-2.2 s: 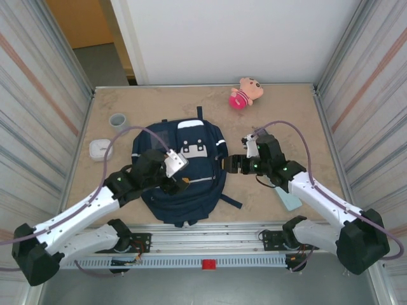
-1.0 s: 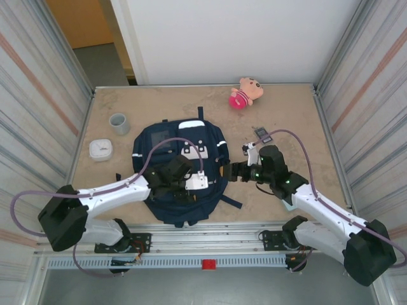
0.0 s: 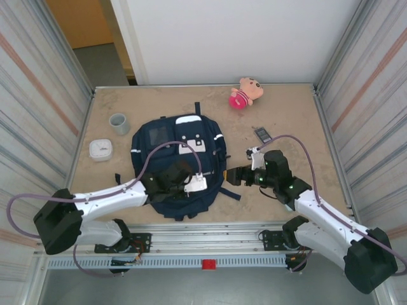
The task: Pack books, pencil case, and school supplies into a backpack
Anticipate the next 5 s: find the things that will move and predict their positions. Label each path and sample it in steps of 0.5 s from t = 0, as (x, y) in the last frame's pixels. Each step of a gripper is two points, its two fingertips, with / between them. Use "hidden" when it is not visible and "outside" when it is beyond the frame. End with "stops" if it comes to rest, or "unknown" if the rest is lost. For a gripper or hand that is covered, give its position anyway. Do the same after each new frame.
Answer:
navy blue backpack: (179, 165) (181, 172) (181, 177) (180, 178) (180, 180) (181, 179) stops
robot's left gripper: (190, 178)/(191, 184) (180, 177)/(180, 177) (176, 183)/(176, 183) (172, 180)/(172, 180) (172, 180)/(172, 180) (172, 180)/(172, 180) (173, 178)/(173, 178) stops
robot's right gripper: (225, 173)/(236, 170) (226, 165)/(237, 161) (211, 160)/(219, 158) (212, 167)/(214, 166) (213, 170)/(216, 169) (215, 173)/(218, 173) (216, 175)/(220, 175) (215, 176)/(219, 175) (219, 173)/(219, 173) (218, 174)/(219, 174) (218, 177)/(219, 176)

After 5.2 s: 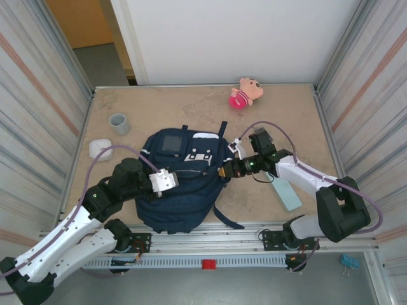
navy blue backpack: (182, 177) (187, 170) (192, 163) (193, 164) (193, 166) (192, 166) (192, 166) (192, 166) (192, 166) (189, 164) (185, 159)
robot's left gripper: (172, 176)/(172, 176) (176, 175)/(176, 175) (186, 162)/(186, 162) (185, 167)/(185, 167) (186, 171)/(186, 172) (181, 165)/(192, 178) (186, 181)/(202, 190) (159, 181)/(178, 180) (157, 191)/(174, 186) (158, 188)/(175, 185) (174, 180)/(192, 183)
robot's right gripper: (221, 173)/(222, 173) (218, 175)/(219, 175) (213, 179)/(213, 179) (226, 164)/(231, 170) (214, 164)/(218, 169) (211, 164)/(211, 164) (220, 168)/(228, 172) (216, 178)/(224, 167) (205, 193)/(207, 177) (198, 172)/(199, 172) (189, 162)/(190, 162)

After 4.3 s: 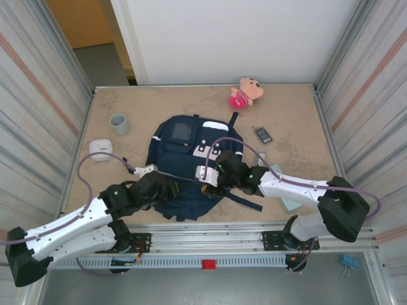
navy blue backpack: (191, 165) (187, 162) (183, 156) (181, 154) (182, 154) (182, 154) (181, 154) (181, 154) (182, 157) (184, 164) (190, 170)
robot's left gripper: (156, 192)/(173, 187) (166, 183)/(183, 183) (170, 178)/(188, 180) (179, 173)/(192, 175) (172, 173)/(180, 174) (173, 174)/(180, 174) (178, 172)/(189, 174) (173, 171)/(179, 171) (175, 172)/(175, 172) (181, 182)/(181, 182) (182, 191)/(182, 191)
robot's right gripper: (203, 187)/(203, 182) (195, 164)/(196, 164) (189, 160)/(190, 160) (185, 157)/(186, 156) (183, 157)/(183, 157) (182, 156)/(183, 156) (180, 154)/(181, 154) (180, 154)/(181, 154) (181, 155)/(181, 155) (183, 166)/(183, 165) (194, 177)/(194, 176)

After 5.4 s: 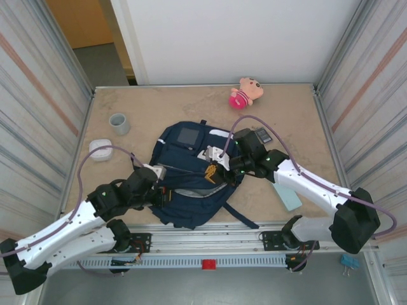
navy blue backpack: (196, 173) (198, 172) (200, 172) (210, 185) (212, 192) (212, 192) (213, 191) (213, 188) stops
robot's left gripper: (168, 193)/(168, 193) (177, 192)/(177, 192) (174, 190)/(174, 190) (162, 177)/(162, 177) (168, 169)/(177, 175) (171, 182)/(180, 194) (177, 184)/(183, 193) (183, 185)/(183, 185) (171, 169)/(172, 169) (178, 155)/(190, 174) (206, 150)/(210, 170)
robot's right gripper: (206, 177)/(206, 176) (192, 194)/(193, 174) (190, 183)/(190, 181) (216, 182)/(216, 180) (216, 180)/(216, 178) (218, 174)/(218, 172) (219, 166)/(219, 164) (221, 162)/(221, 160) (225, 160)/(225, 158) (222, 158)/(222, 156) (219, 160)/(218, 158)

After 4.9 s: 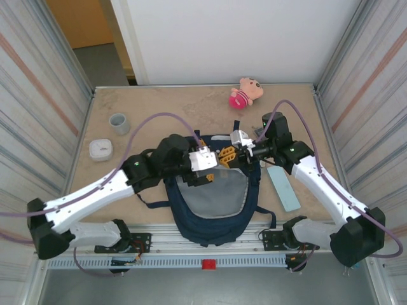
navy blue backpack: (212, 187) (204, 181) (181, 173) (179, 172) (179, 172) (179, 172) (179, 172) (179, 172) (179, 172) (180, 175) (182, 176)
light blue pencil case: (284, 188) (284, 188) (284, 188) (284, 188) (284, 188) (280, 189) (273, 190) stops
robot's left gripper: (204, 146)/(211, 171) (191, 154)/(192, 156) (169, 162)/(171, 164) (172, 170)/(174, 171) (170, 169)/(172, 170) (170, 169)/(171, 170) (168, 170)/(170, 171) (169, 170)/(171, 171) (169, 169)/(171, 170) (168, 167)/(170, 168) (167, 162)/(169, 163)
robot's right gripper: (219, 160)/(218, 159) (221, 159)/(222, 143) (227, 147)/(236, 144) (251, 160)/(263, 162) (262, 153)/(279, 157) (272, 172)/(293, 181) (260, 178)/(281, 186) (259, 185)/(278, 190) (262, 184)/(278, 188) (260, 156)/(271, 159) (224, 157)/(233, 145)

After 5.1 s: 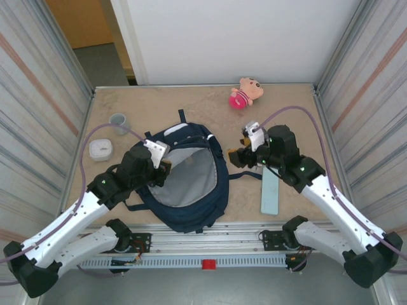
navy blue backpack: (182, 176) (182, 176) (182, 176) (182, 176) (184, 177) (188, 180) (192, 183) stops
light blue pencil case: (270, 191) (270, 191) (270, 190) (252, 173) (215, 166) (190, 186) (182, 184) (184, 179) (183, 177) stops
robot's left gripper: (167, 162)/(169, 163) (168, 162)/(170, 163) (168, 162)/(170, 163) (168, 162)/(170, 162) (169, 159)/(171, 160) (175, 163)/(177, 163) (175, 160)/(176, 161) (175, 160)/(176, 161) (174, 159)/(175, 160) stops
robot's right gripper: (229, 151)/(241, 141) (260, 176)/(280, 182) (262, 188)/(276, 191) (248, 157)/(261, 156) (210, 189)/(208, 172) (195, 189)/(187, 177) (193, 187)/(187, 172) (188, 200)/(185, 192) (179, 188)/(178, 175) (218, 167)/(226, 152) (252, 134)/(267, 132)

